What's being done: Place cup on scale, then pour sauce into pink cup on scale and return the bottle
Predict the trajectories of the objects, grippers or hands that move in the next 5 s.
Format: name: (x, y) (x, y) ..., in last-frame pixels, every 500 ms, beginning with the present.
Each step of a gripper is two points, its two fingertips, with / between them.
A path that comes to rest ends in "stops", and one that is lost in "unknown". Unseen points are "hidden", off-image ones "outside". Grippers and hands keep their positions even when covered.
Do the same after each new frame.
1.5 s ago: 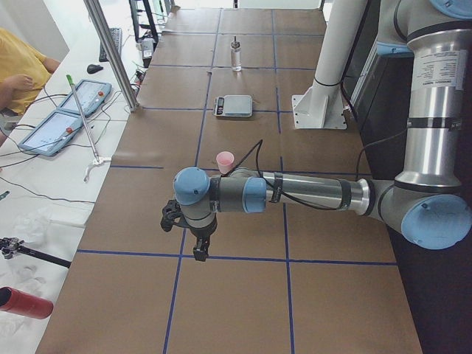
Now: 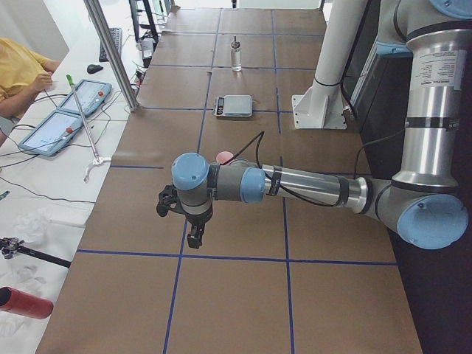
pink cup: (225, 162) (225, 162) (225, 162) (225, 162) (225, 162) (225, 162) (226, 163) (223, 148) (219, 131) (220, 117) (227, 105)
robot's left gripper: (199, 243)/(207, 218) (202, 221)/(210, 196) (213, 184)/(217, 162) (222, 170)/(224, 151) (220, 171)/(221, 154) (222, 173)/(223, 157) (225, 173)/(226, 160) (227, 167)/(227, 167) (221, 145)/(221, 145) (227, 110)/(227, 110) (234, 95)/(234, 95)

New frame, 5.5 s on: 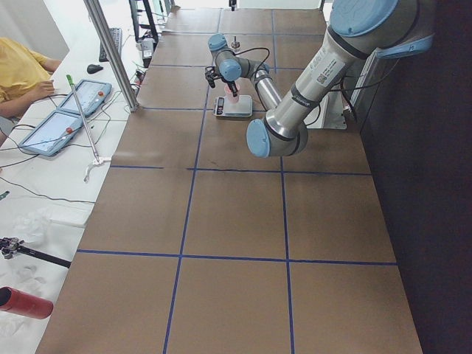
robot's left gripper: (236, 96)/(236, 96) (238, 97)/(237, 97) (239, 98)/(239, 98) (239, 98)/(239, 97) (240, 98)/(239, 96) (241, 94)/(237, 85) (238, 89)/(235, 79) (237, 90)/(234, 80) (237, 90)/(234, 80) (234, 93)/(230, 81) (224, 105)/(222, 93)
robot's right gripper: (234, 12)/(232, 8) (235, 12)/(232, 8) (235, 12)/(232, 8) (235, 12)/(232, 8) (235, 12)/(232, 8) (234, 11)/(231, 7) (234, 12)/(230, 9) (242, 18)/(238, 16) (250, 34)/(247, 31) (254, 51)/(252, 46) (249, 60)/(248, 54)

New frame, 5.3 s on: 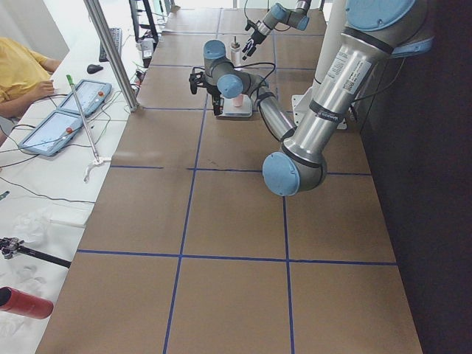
robot's left gripper: (216, 116)/(216, 101) (207, 133)/(209, 117) (204, 141)/(207, 126) (203, 143)/(206, 128) (203, 142)/(206, 127) stops
robot's right gripper: (244, 60)/(244, 53) (242, 59)/(242, 51) (241, 59)/(241, 50) (240, 60)/(240, 52) (239, 62)/(239, 54) (239, 64)/(239, 56) (238, 66)/(239, 57) (237, 65)/(237, 56) (235, 64)/(236, 55) (233, 63)/(234, 55) (232, 64)/(232, 58)

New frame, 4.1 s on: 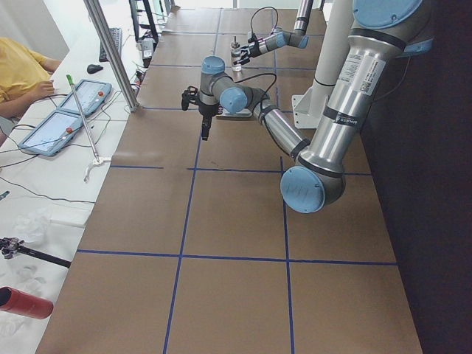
clear sauce bottle with metal spout: (236, 56) (235, 55) (234, 54) (233, 54) (232, 57) (231, 60) (230, 62) stops
robot's right gripper: (235, 64)/(235, 55) (233, 64)/(234, 55) (231, 64)/(232, 57) (229, 62)/(229, 55) (227, 68)/(226, 60) (228, 70)/(226, 61) (226, 72)/(223, 61) (224, 71)/(221, 59) (226, 70)/(223, 59) (226, 68)/(223, 58) (225, 66)/(222, 57)

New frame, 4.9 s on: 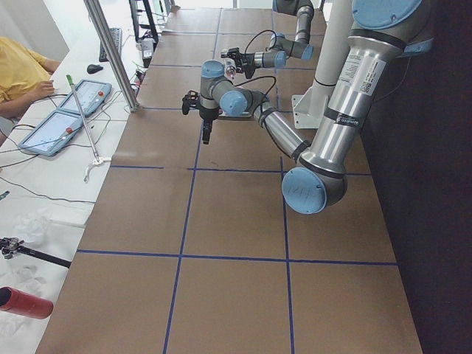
clear sauce bottle with metal spout: (229, 65) (228, 64) (228, 63) (228, 63) (231, 65) (233, 67) (234, 62) (234, 55) stops
robot's left gripper: (206, 143)/(209, 129) (206, 143)/(209, 129) (206, 143)/(209, 129) (206, 143)/(209, 129) (206, 143)/(209, 128) (206, 142)/(209, 128) (206, 141)/(209, 127) (206, 141)/(209, 126) (205, 141)/(209, 126) (195, 157)/(202, 141) (192, 163)/(200, 145)
robot's right gripper: (225, 67)/(222, 58) (224, 64)/(221, 56) (223, 62)/(221, 55) (224, 62)/(221, 54) (225, 68)/(223, 57) (229, 78)/(227, 67) (230, 75)/(229, 66) (230, 64)/(231, 58) (230, 60)/(231, 54) (230, 62)/(232, 56) (231, 64)/(232, 58)

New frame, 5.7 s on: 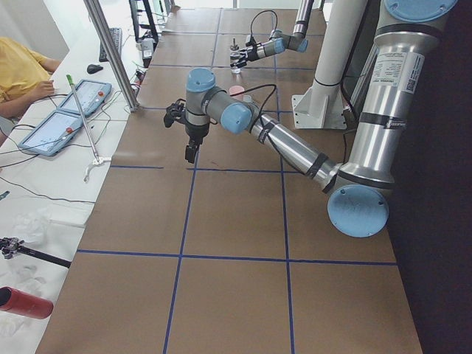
robot's left gripper: (192, 162)/(200, 144) (191, 161)/(199, 144) (191, 161)/(199, 144) (192, 162)/(200, 144) (191, 164)/(200, 147) (182, 176)/(194, 159) (172, 199)/(186, 180) (194, 214)/(204, 192) (197, 231)/(205, 207) (203, 238)/(210, 213) (203, 242)/(209, 217)
robot's right gripper: (232, 66)/(233, 58) (235, 65)/(236, 57) (242, 65)/(242, 57) (248, 58)/(248, 51) (251, 49)/(250, 43) (243, 45)/(243, 38) (234, 39)/(234, 33) (231, 27)/(230, 21) (231, 11)/(229, 5) (236, 10)/(235, 4) (240, 7)/(238, 1)

